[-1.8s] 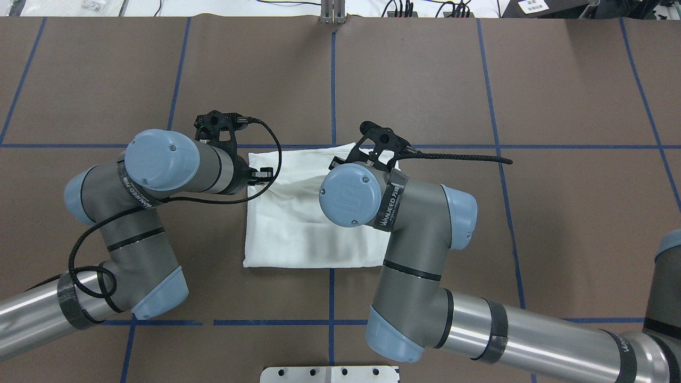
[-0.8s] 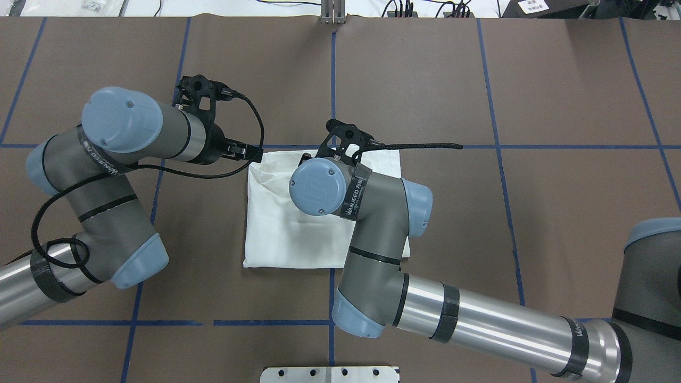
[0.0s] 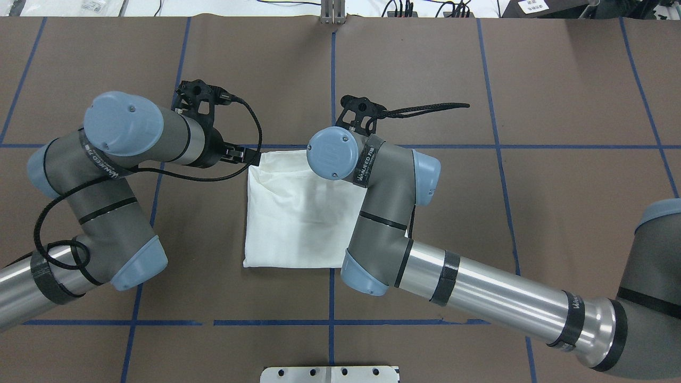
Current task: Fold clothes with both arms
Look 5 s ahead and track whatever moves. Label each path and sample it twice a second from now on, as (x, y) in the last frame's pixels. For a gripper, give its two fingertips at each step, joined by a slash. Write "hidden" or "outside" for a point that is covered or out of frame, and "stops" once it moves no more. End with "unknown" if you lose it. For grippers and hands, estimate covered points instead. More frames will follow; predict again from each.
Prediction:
robot's right gripper: (344, 145)/(377, 156) (358, 154)/(370, 157) (364, 156)/(371, 158) (366, 157)/(366, 157) (358, 162)/(358, 162) (348, 155)/(372, 163) (352, 153)/(377, 161) (354, 159)/(375, 166) (360, 169)/(364, 170) (368, 163)/(368, 163) (378, 150)/(379, 150)

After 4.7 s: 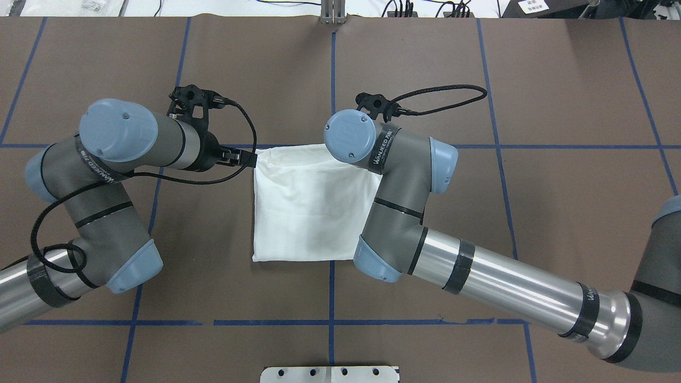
robot's left gripper: (215, 156)/(253, 162) (216, 155)/(253, 162) (210, 154)/(248, 162) (126, 142)/(166, 160) (3, 139)/(41, 158) outside outside outside outside outside outside
robot's right gripper: (371, 157)/(371, 157) (379, 150)/(381, 150) (380, 131)/(409, 138) (476, 118)/(520, 116) (652, 131)/outside outside outside outside outside outside outside

